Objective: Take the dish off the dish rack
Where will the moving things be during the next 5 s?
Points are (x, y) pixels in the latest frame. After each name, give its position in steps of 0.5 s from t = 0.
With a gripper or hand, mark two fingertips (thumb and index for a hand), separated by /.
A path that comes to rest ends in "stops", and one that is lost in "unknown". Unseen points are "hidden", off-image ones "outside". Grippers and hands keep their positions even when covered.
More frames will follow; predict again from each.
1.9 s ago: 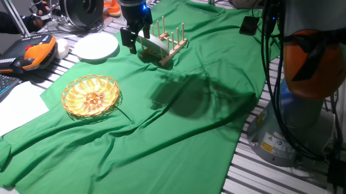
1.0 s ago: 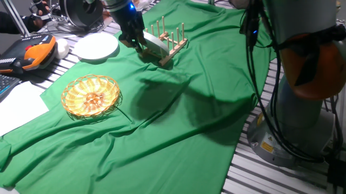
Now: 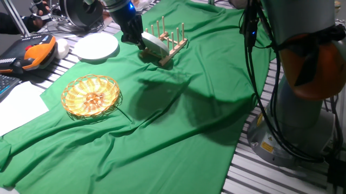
human hand on the left: (48, 8)/(42, 11) (46, 7)/(41, 11) (44, 5)/(38, 9) (36, 3)/(31, 7) (30, 2)/(25, 5) (30, 1)/(25, 3) (32, 1)/(27, 3) (35, 1)/(30, 3) (38, 1)/(32, 3) outside outside
gripper: (142, 48)/(142, 48) (142, 48)/(142, 48) (142, 48)/(142, 48) (142, 47)/(142, 47) (141, 47)/(142, 46) (134, 43)/(139, 34) (131, 41)/(139, 26) (134, 39)/(141, 25) (136, 38)/(142, 24) (140, 33)/(144, 19) (143, 29)/(145, 22)

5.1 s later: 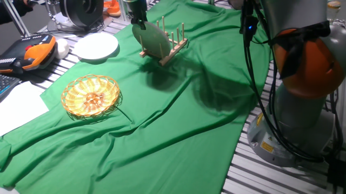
white plate: (151, 39) (153, 40) (148, 34) (145, 27) (137, 25) (131, 34) (128, 41) (128, 41) (122, 44) (105, 56) (97, 66)
wooden dish rack: (164, 45) (163, 46) (157, 52) stops
gripper: (143, 28)/(145, 22) (144, 26)/(145, 22) (142, 17)/(143, 15) (140, 9)/(140, 7) (133, 5)/(134, 3) (129, 15)/(130, 14) (128, 21)/(129, 19) (128, 21)/(129, 20) (124, 24)/(125, 23) (111, 34)/(113, 33) (106, 46)/(108, 45)

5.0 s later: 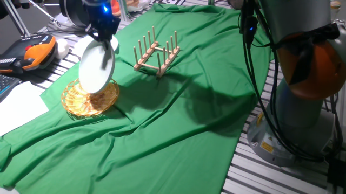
white plate: (97, 66) (97, 72) (97, 77) (99, 76) (100, 79) (90, 85) (88, 86) (90, 89) (94, 92) stops
gripper: (106, 46)/(108, 45) (106, 51)/(108, 50) (107, 59)/(109, 58) (107, 57)/(109, 56) (107, 58)/(109, 56) (98, 66)/(100, 65) (97, 68)/(99, 67) (95, 69)/(102, 65) (89, 67)/(104, 56) (99, 63)/(105, 56) (109, 53)/(110, 52)

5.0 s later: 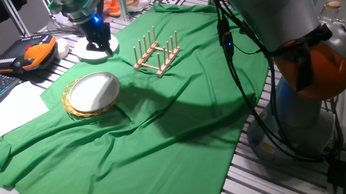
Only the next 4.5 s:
white plate: (96, 46) (96, 46) (96, 46) (119, 22) (136, 30) (151, 46) stops
human hand on the left: outside (70, 33)/(78, 33) (74, 46)/(83, 47) (99, 23)/(104, 19) (118, 25)/(121, 24) (134, 32)/(138, 36) outside outside outside outside
gripper: (109, 53)/(110, 52) (113, 47)/(113, 47) (114, 46)/(114, 46) (114, 47)/(114, 47) (112, 47)/(112, 47) (110, 47)/(110, 47) (109, 49)/(109, 49) (109, 49)/(109, 49) (106, 52)/(106, 52) (106, 53)/(106, 53)

